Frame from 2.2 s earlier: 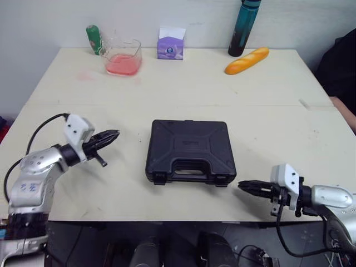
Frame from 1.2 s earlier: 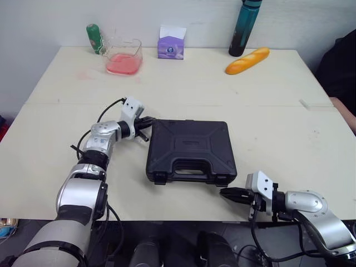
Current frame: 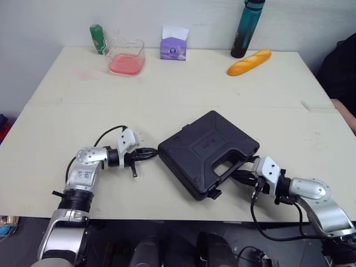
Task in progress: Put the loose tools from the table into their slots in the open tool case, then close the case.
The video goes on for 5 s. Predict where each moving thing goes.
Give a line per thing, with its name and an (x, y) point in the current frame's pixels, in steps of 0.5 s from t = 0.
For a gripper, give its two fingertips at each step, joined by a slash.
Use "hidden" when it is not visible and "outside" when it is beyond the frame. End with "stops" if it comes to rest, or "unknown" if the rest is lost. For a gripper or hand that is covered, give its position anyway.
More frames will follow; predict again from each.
black plastic tool case: (207, 154) (208, 154) (203, 154) (195, 153) (194, 153) (197, 153) (201, 153) (201, 153) (200, 156) stops
left gripper: (157, 150)/(158, 152) (157, 145)/(158, 147) (163, 139)/(164, 141) (157, 141)/(157, 143) (146, 140)/(146, 141) (178, 135)/(178, 137) (221, 130)/(221, 132) (234, 135)/(234, 137) (232, 140)/(232, 142) stops
right gripper: (231, 172)/(230, 175) (240, 172)/(239, 175) (248, 161)/(247, 163) (235, 154)/(234, 156) (238, 160)/(237, 162) (245, 161)/(244, 163) (251, 161)/(250, 164) (251, 165)/(249, 167) (247, 158)/(246, 160) (244, 153)/(243, 155) (252, 155)/(251, 157)

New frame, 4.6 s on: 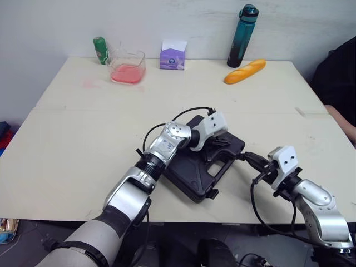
left gripper: (231, 142)/(231, 144) (230, 142)/(230, 144) (229, 142)/(229, 144) (227, 143)/(227, 145) (225, 143)/(225, 146) (223, 144)/(223, 146) (207, 168)/(207, 171) (205, 183)/(204, 186) (198, 178)/(197, 181) stops
right gripper: (244, 152)/(243, 155) (254, 155)/(253, 157) (240, 155)/(239, 157) (243, 156)/(242, 158) (246, 156)/(245, 159) (249, 157)/(248, 160) (235, 182)/(234, 185) (221, 196)/(220, 200) (211, 194)/(210, 197) (209, 193)/(209, 196) (208, 191)/(207, 194)

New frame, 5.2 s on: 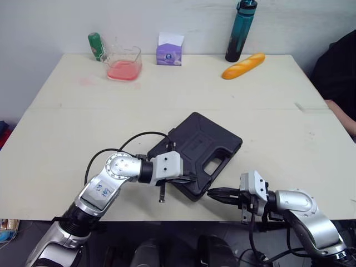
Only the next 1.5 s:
left gripper: (197, 177)/(196, 180) (154, 162)/(159, 172) (111, 147)/(122, 165) (76, 135)/(92, 159)
right gripper: (207, 191)/(207, 194) (240, 165)/(235, 177) (272, 139)/(263, 160) (298, 118)/(285, 147)

